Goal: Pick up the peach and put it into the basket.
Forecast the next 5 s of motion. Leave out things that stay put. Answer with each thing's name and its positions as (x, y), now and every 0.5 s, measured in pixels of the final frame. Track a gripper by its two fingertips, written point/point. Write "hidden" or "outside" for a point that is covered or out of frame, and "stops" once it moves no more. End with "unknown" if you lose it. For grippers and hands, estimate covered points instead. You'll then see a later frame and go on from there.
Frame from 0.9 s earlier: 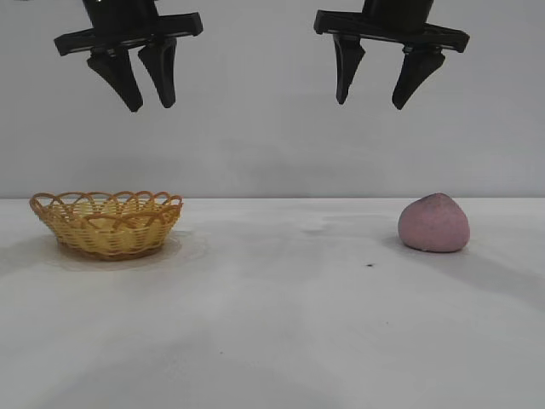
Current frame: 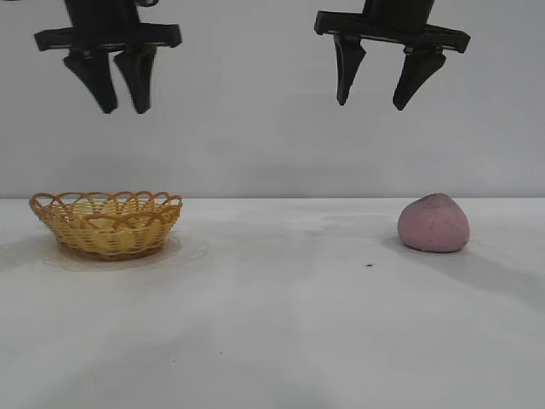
yellow wicker basket: (107, 224) (107, 224) (138, 214) (249, 177) (256, 249) stops
left gripper: (109, 112)/(142, 112) (57, 180)/(90, 180) (78, 198)/(90, 197) (160, 190)/(169, 175) (145, 259)/(176, 235) (81, 241)/(159, 188) (0, 196)/(30, 163) outside outside outside outside
right gripper: (341, 104)/(399, 109) (341, 104)/(399, 109) (341, 104)/(399, 109) (341, 105)/(398, 109) (341, 104)/(398, 108) (341, 104)/(397, 108) (338, 104)/(396, 110) (340, 107)/(398, 112) (343, 109)/(400, 114) (379, 175)/(438, 173) (409, 208)/(439, 196)

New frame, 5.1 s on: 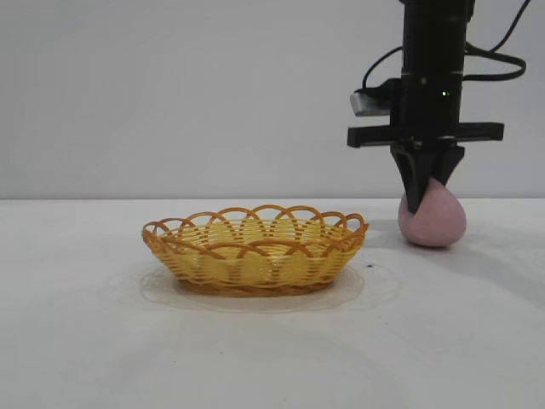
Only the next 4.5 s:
pink peach: (432, 215) (373, 221) (314, 227) (254, 233) stops
right gripper: (414, 211)/(437, 198) (362, 186)/(402, 179) (310, 160)/(367, 160) (258, 134)/(333, 141) (444, 174)/(524, 177) outside outside outside outside outside

